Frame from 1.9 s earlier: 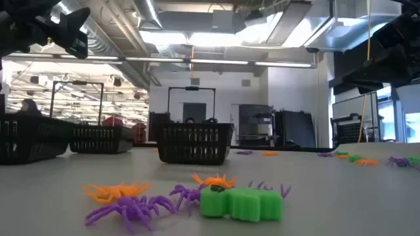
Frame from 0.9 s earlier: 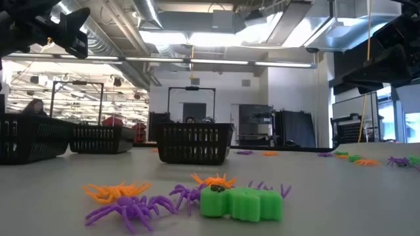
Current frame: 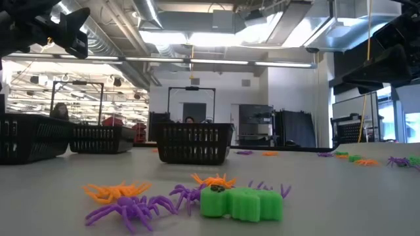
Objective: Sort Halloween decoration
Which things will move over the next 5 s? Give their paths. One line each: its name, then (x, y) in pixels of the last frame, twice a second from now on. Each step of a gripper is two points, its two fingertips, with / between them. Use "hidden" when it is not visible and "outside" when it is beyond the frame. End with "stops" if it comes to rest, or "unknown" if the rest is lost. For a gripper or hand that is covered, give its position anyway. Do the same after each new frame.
robot's right gripper: (351, 79)/(345, 82) (351, 79)/(345, 82) (351, 79)/(345, 82) (350, 76)/(344, 79) (332, 67)/(330, 70) (329, 47)/(328, 52) (321, 53)/(320, 57) (306, 59)/(306, 62) (297, 84)/(298, 86) (306, 96)/(307, 101) (306, 82)/(310, 85)

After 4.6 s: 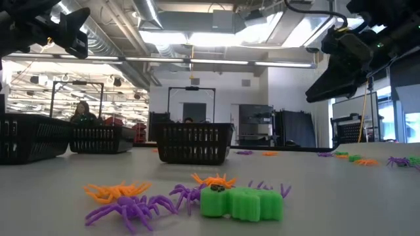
robot's right gripper: (306, 96)/(308, 101) (307, 86)/(311, 88) (285, 122)/(291, 122) (275, 152)/(281, 151) (274, 156)/(278, 155) (273, 144)/(274, 144) (267, 133)/(268, 133) (272, 155)/(279, 153) (270, 155)/(270, 155) (264, 137)/(264, 137) (263, 142)/(270, 142)

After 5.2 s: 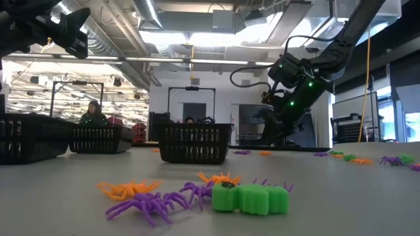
orange toy spider: (265, 153) (263, 152) (259, 146) (233, 105) (219, 86) (215, 102) (208, 128) (201, 155) stops
robot's left gripper: (86, 9)/outside (86, 9)/outside (86, 9)/outside (86, 9)/outside (86, 9)/outside (86, 9)/outside (86, 9)/outside (86, 9)/outside (79, 10)/outside outside outside
robot's right gripper: (260, 146)/(267, 147) (265, 158)/(267, 158) (262, 146)/(262, 146) (227, 98)/(227, 98) (224, 88)/(224, 89) (224, 85)/(223, 91) (219, 77)/(219, 81) (220, 81)/(221, 86) (226, 90)/(227, 95) (223, 76)/(224, 83) (224, 78)/(225, 84)

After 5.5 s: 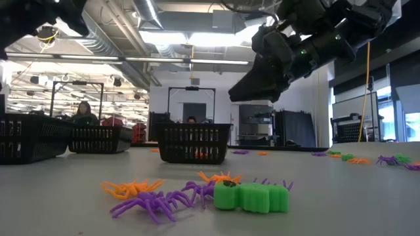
robot's left gripper: outside (124, 39)/(127, 30) (151, 66)/(158, 61) (160, 119)/(168, 117) (155, 138)/(162, 137) (155, 138)/(161, 138) (156, 138)/(161, 138) (159, 143)/(164, 144) (162, 148)/(166, 149) (148, 148)/(152, 150) (154, 154)/(158, 156)
robot's right gripper: (230, 98)/(232, 103) (228, 105)/(230, 109) (217, 87)/(219, 91) (221, 96)/(224, 97) (221, 97)/(224, 99) (221, 97)/(224, 99) (221, 97)/(224, 99) stops

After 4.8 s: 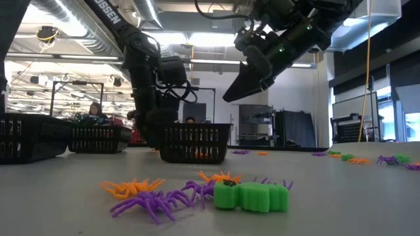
flat orange toy: (154, 150) hidden hidden hidden hidden (207, 70) (198, 89) (199, 87) (204, 81) (208, 82) (209, 141)
robot's left gripper: (154, 148)/(158, 150) (155, 154)/(157, 156) (157, 148)/(157, 148) (173, 133)/(173, 133) (180, 108)/(180, 108) (210, 66)/(210, 66) (186, 104)/(187, 104) (196, 90)/(200, 87) (199, 89)/(196, 93) (204, 88)/(201, 92) (201, 93)/(198, 95)
robot's right gripper: (223, 100)/(226, 101) (223, 100)/(226, 101) (223, 100)/(226, 101) (225, 99)/(228, 100) (243, 80)/(245, 81) (276, 62)/(278, 67) (280, 66)/(281, 74) (275, 74)/(277, 80) (272, 73)/(276, 74) (226, 68)/(230, 74) (208, 91)/(213, 94)

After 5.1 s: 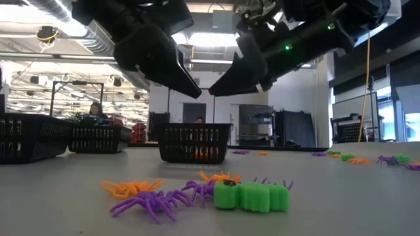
green toy block: (347, 157) (347, 157) (347, 157) (347, 157) (347, 157) (347, 157) (347, 157) (346, 157) (325, 147) (291, 130) (257, 113)
robot's left gripper: (200, 93)/(198, 95) (205, 68)/(204, 65) (195, 69)/(196, 65) (191, 65)/(192, 58) (191, 64)/(193, 57) (191, 63)/(193, 55) (191, 63)/(192, 56) (191, 63)/(192, 56) (191, 63)/(192, 56) (190, 66)/(191, 59) (187, 68)/(186, 60)
robot's right gripper: (210, 94)/(215, 96) (250, 71)/(254, 73) (323, 113)/(330, 112) (346, 146)/(356, 143) (350, 149)/(360, 148) (354, 163)/(364, 159) (343, 153)/(353, 150) (338, 161)/(348, 159) (339, 162)/(341, 161) (298, 134)/(298, 134) (251, 106)/(251, 106)

